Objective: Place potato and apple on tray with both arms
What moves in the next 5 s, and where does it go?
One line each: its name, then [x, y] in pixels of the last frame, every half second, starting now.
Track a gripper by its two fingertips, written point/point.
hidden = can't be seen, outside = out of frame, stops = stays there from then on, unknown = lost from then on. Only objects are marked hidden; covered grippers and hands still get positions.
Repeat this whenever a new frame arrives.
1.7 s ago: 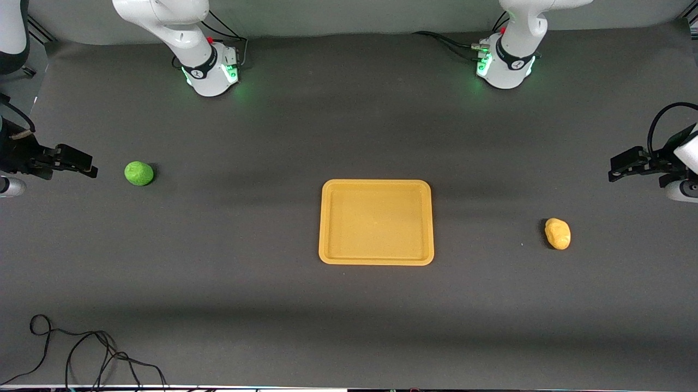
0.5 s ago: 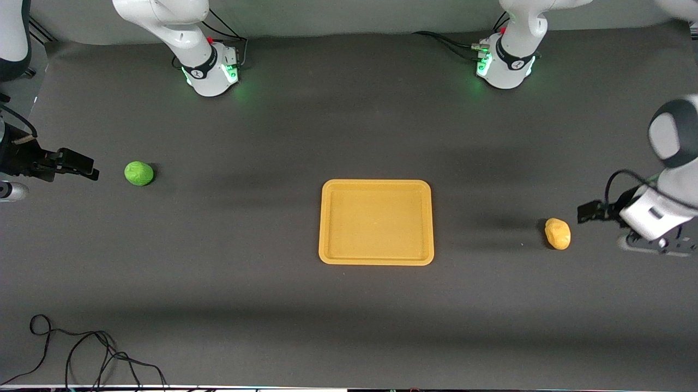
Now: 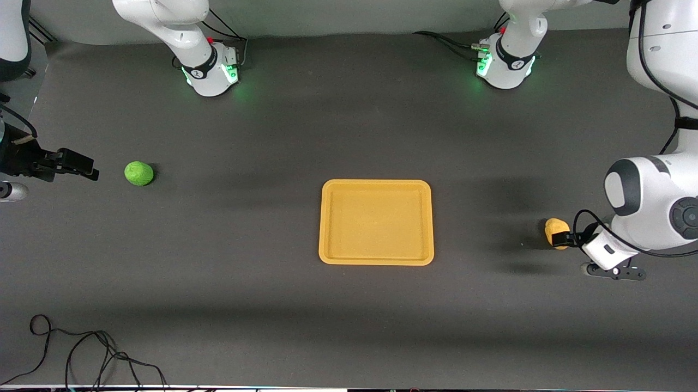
yellow potato: [557, 233] [558, 234] [558, 235] [550, 235] [497, 231] [446, 227] [414, 225] stops
robot's left gripper: [555, 243]/[587, 246] [552, 229]/[578, 232] [546, 231]/[570, 233] [549, 233]/[566, 235] [493, 228]/[512, 229] [429, 225]/[447, 226] [406, 223]/[424, 224] [408, 223]/[425, 224] [404, 222]/[432, 223] [427, 236]/[459, 236] [537, 212]/[575, 210]
robot's right gripper: [55, 178]/[96, 176] [55, 178]/[96, 176] [55, 178]/[96, 177] [34, 177]/[75, 174] [8, 158]/[47, 155] [22, 124]/[59, 120] [50, 139]/[82, 136] [90, 161]/[118, 160] [109, 171]/[136, 170] [122, 173]/[147, 172] [127, 178]/[147, 177]

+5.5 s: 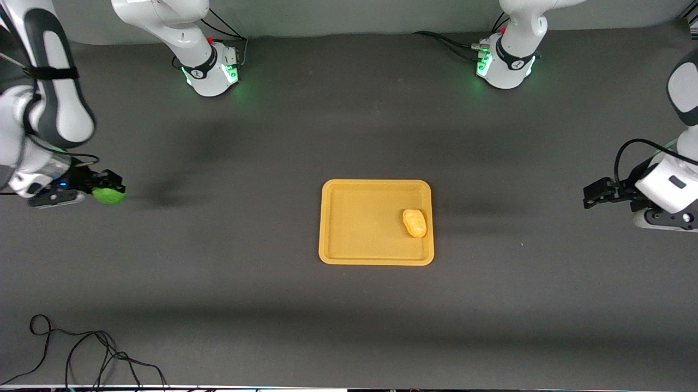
green apple: [108, 189] [37, 180] [159, 196] [306, 191] hidden [371, 225] stops
robot's left gripper: [588, 204]/[631, 207] [596, 197]/[639, 200] [600, 196]/[644, 199] [600, 195]/[644, 198] [601, 195]/[645, 198] [593, 192]/[637, 196] [587, 191]/[631, 197] [588, 191]/[633, 200] [589, 191]/[634, 201] [596, 183]/[642, 194] [594, 180]/[640, 191]
robot's right gripper: [98, 194]/[120, 190] [15, 184]/[46, 176] [142, 207]/[175, 200] [312, 193]/[341, 191] [361, 199]/[385, 199] [358, 226]/[380, 226] [358, 225]/[384, 226] [348, 195]/[383, 197] [229, 179]/[271, 181] [109, 182]/[150, 181] [52, 176]/[92, 176]

